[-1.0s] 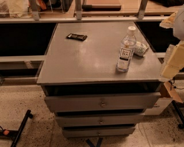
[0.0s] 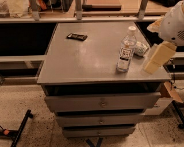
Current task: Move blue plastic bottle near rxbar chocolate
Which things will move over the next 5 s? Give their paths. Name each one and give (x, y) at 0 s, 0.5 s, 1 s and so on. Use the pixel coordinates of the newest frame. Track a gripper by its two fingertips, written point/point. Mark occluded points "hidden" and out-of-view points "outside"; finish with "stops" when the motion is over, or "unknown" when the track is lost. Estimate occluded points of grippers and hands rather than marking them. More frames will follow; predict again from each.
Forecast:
clear plastic bottle with white cap: (126, 51) (126, 51) (126, 51) (127, 50) (127, 47) (125, 47) (123, 46) (119, 42) (115, 33) (111, 26) (105, 24)
robot gripper: (145, 73)/(148, 29) (135, 68)/(145, 29) (131, 64)/(146, 31) (127, 57)/(138, 37) (127, 50)/(130, 40) (126, 50)/(130, 40) (123, 49)/(127, 39) (120, 45)/(124, 35) (115, 36)/(119, 28) (110, 29)/(114, 21) (104, 27)/(108, 20)

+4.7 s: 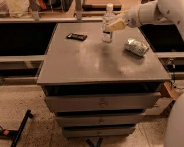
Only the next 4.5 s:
clear plastic bottle with white cap: (108, 24) (103, 24) (100, 24) (97, 24) (94, 23) stops
robot gripper: (108, 28)/(112, 20) (102, 27)/(106, 20) (98, 26)/(102, 19) (95, 26)/(99, 19) (92, 25)/(96, 19) (91, 25)/(96, 19) (91, 25)/(95, 19) (90, 26)/(96, 18) (87, 30)/(96, 16) (87, 29)/(96, 16)

